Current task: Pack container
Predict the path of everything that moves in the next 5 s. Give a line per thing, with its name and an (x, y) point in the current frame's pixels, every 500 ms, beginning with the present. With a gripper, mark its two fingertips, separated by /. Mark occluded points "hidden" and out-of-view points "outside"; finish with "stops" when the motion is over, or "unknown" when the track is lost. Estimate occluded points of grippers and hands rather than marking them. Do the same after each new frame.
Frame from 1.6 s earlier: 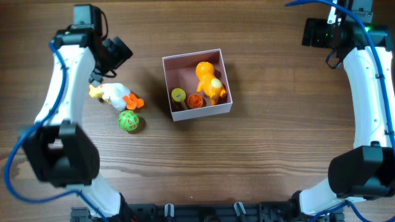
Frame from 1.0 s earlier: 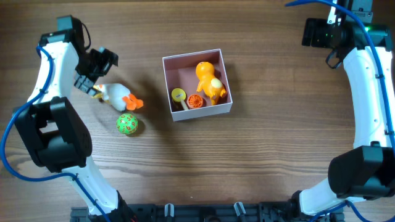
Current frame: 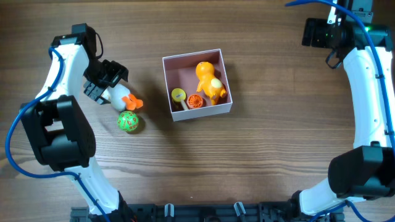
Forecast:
white plush duck: (116, 96) (113, 75) (110, 54) (179, 74) (192, 85) (179, 85) stops
robot's left gripper: (110, 102)/(127, 82) (112, 105)/(122, 92) (106, 57)/(107, 56) (198, 52)/(199, 52) (189, 80)/(190, 80) (178, 84)/(179, 84) (179, 81)/(182, 81) (171, 81)/(190, 80) (119, 47)/(143, 38) (94, 102)/(120, 90) (113, 123)/(139, 113)

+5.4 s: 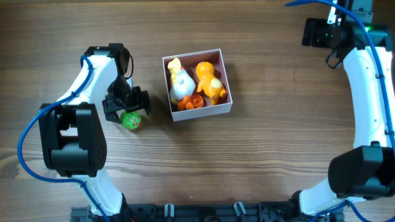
green patterned ball: (130, 120) (131, 118) (130, 119) (129, 91) (160, 61) (207, 81) (201, 93) (201, 98) stops
robot's left gripper: (122, 123)/(148, 115) (123, 120)/(141, 116) (121, 122)/(141, 117) (131, 121)/(132, 121) (159, 60)/(161, 60) (206, 79)/(210, 81) (189, 86)/(209, 93) (188, 87)/(206, 93) (83, 25)/(114, 12) (55, 32)/(83, 11) (55, 32)/(83, 11)

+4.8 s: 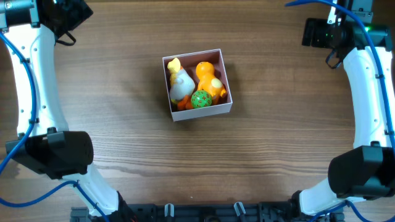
robot's right gripper: (310, 32)/(346, 35) (310, 32)/(346, 35) (309, 8)/(345, 11) outside (341, 96)/(394, 96) (303, 99)/(343, 97) (293, 109)/(331, 105) (289, 110)/(324, 107) (287, 113)/(320, 112) stops

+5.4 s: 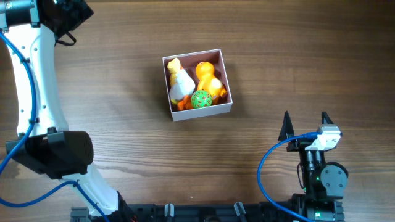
robot's left gripper: (56, 33)/(84, 11) (56, 33)/(84, 11) outside/(28, 21) (0, 144)/(39, 115) (44, 107)/(72, 88) (70, 117)/(98, 106) (85, 115)/(112, 108) (95, 120)/(122, 113) (94, 120)/(126, 117) stops

